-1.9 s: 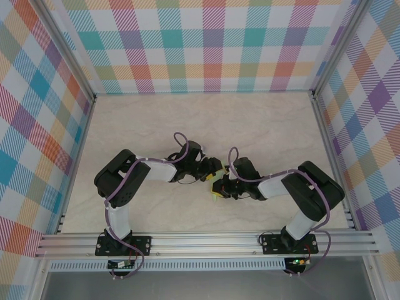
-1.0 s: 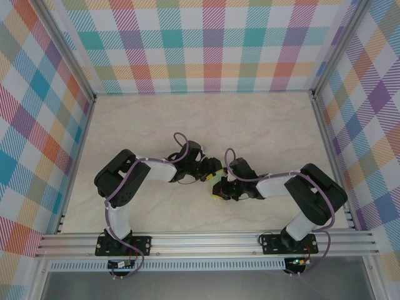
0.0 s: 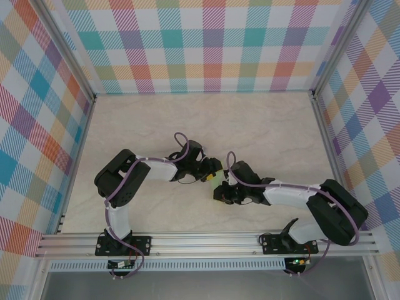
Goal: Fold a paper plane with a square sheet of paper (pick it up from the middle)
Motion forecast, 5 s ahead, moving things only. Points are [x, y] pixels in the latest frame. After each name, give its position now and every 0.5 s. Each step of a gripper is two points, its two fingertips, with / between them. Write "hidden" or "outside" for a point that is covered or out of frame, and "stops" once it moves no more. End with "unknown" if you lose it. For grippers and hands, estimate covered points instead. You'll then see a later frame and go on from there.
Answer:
robot's left gripper: [216, 175]/[223, 170] [216, 175]/[223, 170] [214, 174]/[223, 169] [211, 169]/[219, 165] [213, 172]/[221, 168] [214, 172]/[222, 168] [211, 166]/[219, 163] [204, 156]/[212, 153] [214, 155]/[217, 154] [216, 176]/[219, 175] [216, 175]/[219, 175]
robot's right gripper: [213, 198]/[214, 198] [212, 192]/[213, 192] [214, 193]/[214, 193] [217, 195]/[217, 195] [218, 195]/[218, 195] [218, 196]/[218, 196] [219, 197]/[219, 197] [219, 197]/[219, 197] [219, 196]/[219, 196] [219, 195]/[219, 195] [214, 185]/[215, 186]

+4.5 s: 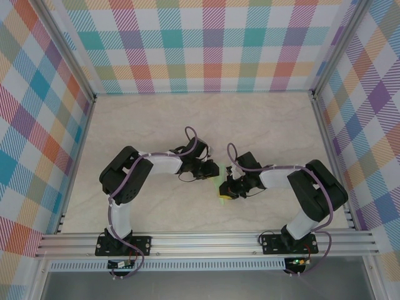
robot's left gripper: [216, 176]/[219, 175] [216, 175]/[219, 175] [216, 175]/[219, 175] [216, 175]/[219, 174] [216, 175]/[219, 174] [217, 172]/[222, 170] [217, 172]/[222, 171] [215, 173]/[219, 172] [212, 166]/[216, 165] [205, 155]/[210, 154] [197, 149]/[202, 147]
robot's right gripper: [219, 195]/[219, 195] [214, 186]/[215, 186] [215, 194]/[217, 195] [220, 205]/[222, 206] [213, 187]/[215, 187] [216, 192]/[216, 192] stops

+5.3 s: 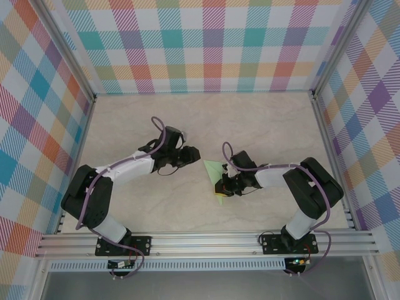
robot's left gripper: [193, 160]/[199, 157] [205, 169]/[211, 166] [213, 166]/[218, 163] [212, 167]/[217, 165] [210, 163]/[215, 161] [204, 156]/[210, 154] [193, 152]/[203, 149] [207, 171]/[221, 170] [205, 175]/[216, 174] [203, 179]/[205, 179] [202, 178]/[203, 178]
robot's right gripper: [214, 193]/[215, 193] [214, 193]/[215, 193] [214, 193]/[215, 193] [215, 194]/[216, 195] [216, 196]/[217, 196] [216, 196]/[217, 196] [218, 184]/[221, 185] [237, 183]/[242, 186] [235, 185]/[240, 188] [224, 183]/[230, 186] [217, 183]/[224, 187]

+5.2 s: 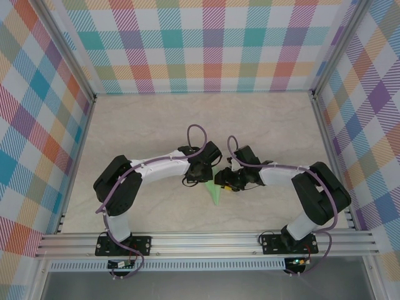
green paper plane: [212, 181] [212, 179] [212, 179] [212, 179] [211, 179] [211, 179] [218, 171] [223, 168] [224, 171] [223, 170] [218, 164]
robot's left gripper: [202, 178]/[202, 178] [201, 178]/[202, 178] [201, 178]/[202, 178] [201, 178]/[202, 178] [201, 178]/[202, 178] [200, 179]/[201, 179] [198, 175]/[204, 174] [178, 173]/[185, 171] [176, 173]/[183, 170] stops
robot's right gripper: [214, 184]/[221, 187] [211, 182]/[218, 185] [212, 182]/[220, 184] [209, 185]/[217, 186] [210, 188]/[215, 188] [210, 187]/[213, 187] [213, 184]/[214, 184] [224, 176]/[225, 176] [223, 179]/[226, 179] [224, 176]/[225, 176] [216, 167]/[217, 167]

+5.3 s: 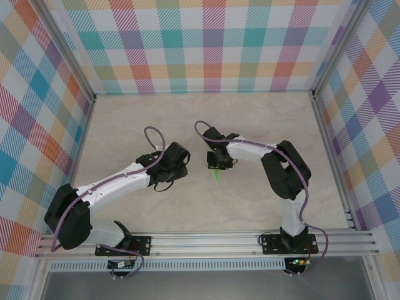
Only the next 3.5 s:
robot's left gripper: [174, 172]/[182, 169] [171, 170]/[179, 167] [160, 165]/[172, 161] [131, 162]/[155, 154] [114, 162]/[138, 153] [110, 161]/[133, 153] [123, 152]/[144, 149] [124, 151]/[145, 148]
robot's right gripper: [215, 167]/[217, 167] [214, 159]/[220, 159] [243, 145]/[261, 146] [273, 152]/[297, 155] [266, 150]/[288, 152] [264, 148]/[285, 148] stops

